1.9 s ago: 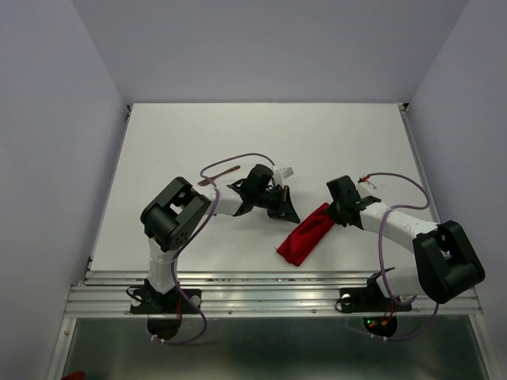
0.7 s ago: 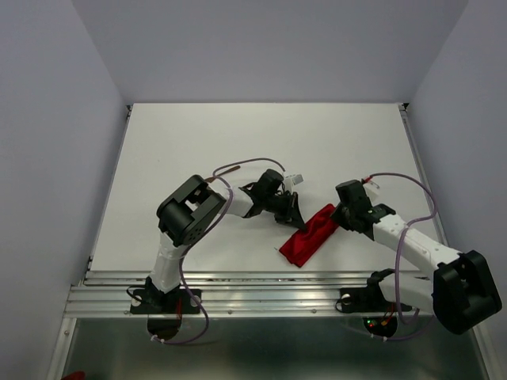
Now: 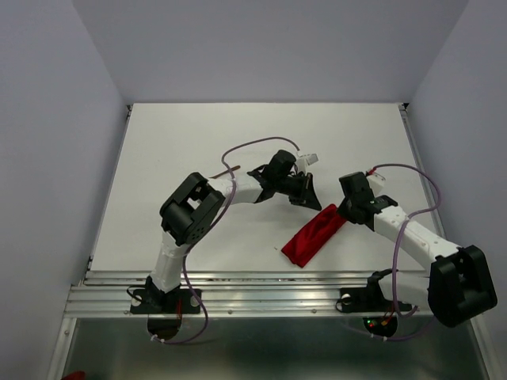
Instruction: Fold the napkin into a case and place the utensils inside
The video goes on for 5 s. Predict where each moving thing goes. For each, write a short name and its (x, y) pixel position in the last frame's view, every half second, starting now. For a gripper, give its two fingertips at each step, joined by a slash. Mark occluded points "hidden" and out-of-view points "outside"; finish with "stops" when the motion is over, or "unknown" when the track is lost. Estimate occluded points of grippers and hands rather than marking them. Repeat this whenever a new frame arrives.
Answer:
robot's left gripper: (321, 209)/(321, 209) (327, 211)/(327, 211) (332, 215)/(332, 215) (332, 214)/(332, 214) (336, 209)/(336, 209) (342, 213)/(342, 213) (342, 219)/(342, 219) stops
robot's right gripper: (343, 210)/(346, 212) (340, 210)/(345, 213) (344, 213)/(344, 213) (347, 213)/(351, 215) (347, 219)/(351, 221) (349, 220)/(349, 220) (349, 220)/(349, 220) (349, 220)/(349, 220) (348, 218)/(348, 218) (347, 221)/(347, 221) (345, 221)/(350, 224)

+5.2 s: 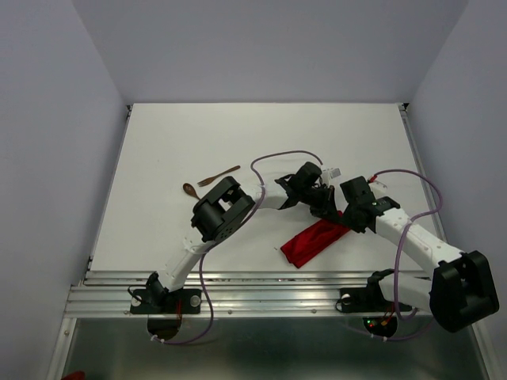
red napkin: (316, 239) (316, 240) (316, 240) (317, 240) (317, 240) (317, 240) (318, 241) (315, 239) (312, 228) (308, 218) (310, 220)
robot's left gripper: (340, 222)/(340, 222) (341, 222)/(341, 222) (344, 223)/(344, 223) (345, 223)/(345, 223) (343, 227)/(343, 227) (344, 228)/(344, 228) (343, 228)/(343, 228) (340, 228)/(340, 228) (299, 210)/(299, 210) (291, 218)/(291, 218) (294, 226)/(294, 226)
robot's right gripper: (347, 222)/(350, 224) (349, 225)/(350, 225) (350, 226)/(350, 226) (349, 225)/(351, 226) (350, 225)/(350, 225) (347, 224)/(347, 224) (345, 226)/(345, 226) (345, 226)/(345, 226) (338, 210)/(338, 210) (334, 194)/(338, 197) (337, 215)/(342, 218)

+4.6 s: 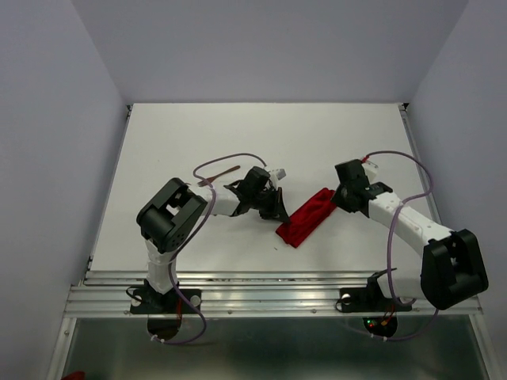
red napkin: (307, 218) (311, 221) (313, 222) (312, 222) (313, 222) (313, 223) (312, 226) (311, 229) stops
robot's left gripper: (290, 220)/(290, 220) (297, 229)/(297, 229) (296, 212)/(296, 212) (301, 211)/(301, 211) (314, 202)/(314, 202) (318, 208)/(318, 208) (321, 208)/(321, 208) (329, 211)/(329, 211) (331, 217)/(331, 217) stops
robot's right gripper: (336, 200)/(340, 203) (336, 216)/(341, 218) (326, 212)/(339, 220) (329, 200)/(339, 205) (332, 195)/(339, 197) (338, 196)/(338, 196) (338, 205)/(338, 205) (338, 206)/(338, 206) (338, 206)/(338, 206) (337, 212)/(337, 212) (335, 213)/(335, 213)

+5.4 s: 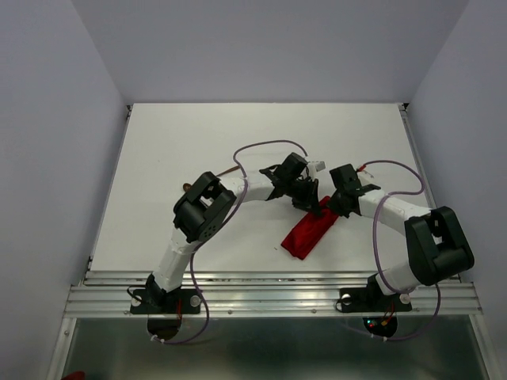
robot's left gripper: (321, 214)/(321, 214) (309, 216)/(309, 216) (311, 218)/(311, 218) (314, 218)/(314, 218) (316, 218)/(316, 218) (316, 217)/(316, 217) (319, 215)/(319, 215) (328, 217)/(328, 217) (325, 218)/(325, 218) (323, 211)/(323, 211) (323, 214)/(323, 214)

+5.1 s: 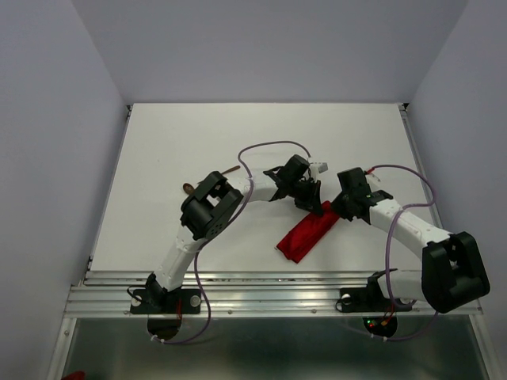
red napkin: (308, 232) (311, 231) (312, 229) (309, 221) (308, 214) stops
robot's left gripper: (323, 215)/(323, 215) (327, 214)/(327, 214) (328, 212)/(328, 212) (318, 202)/(318, 202) (295, 182)/(295, 182) (292, 192)/(296, 194) (307, 207)/(320, 216) (307, 216)/(315, 223) stops
robot's right gripper: (334, 209)/(334, 209) (334, 210)/(334, 210) (335, 211)/(335, 211) (332, 203)/(332, 203) (321, 186)/(330, 193) (348, 202)/(360, 214) (351, 208)/(363, 222) stops

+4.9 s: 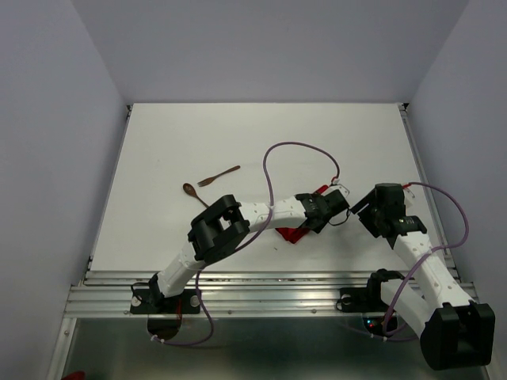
red napkin: (307, 215) (308, 215) (312, 217) (321, 223) (329, 229) (330, 230) (324, 230) (321, 228) (315, 223) stops
robot's left gripper: (307, 218)/(315, 224) (311, 221)/(312, 222) (316, 224)/(316, 224) (323, 223)/(323, 223) (339, 223)/(339, 223) (332, 227)/(332, 227) (326, 223)/(326, 223) (321, 221)/(321, 221) (308, 217)/(311, 215) (296, 201)/(298, 201) (303, 230)/(303, 230)
robot's right gripper: (354, 209)/(366, 222) (353, 209)/(366, 222) (353, 209)/(365, 223) (355, 198)/(368, 211) (356, 196)/(369, 210) (357, 197)/(370, 210) (356, 197)/(369, 211) (356, 198)/(369, 211) (354, 199)/(367, 212) (340, 210)/(340, 210) (331, 206)/(331, 206)

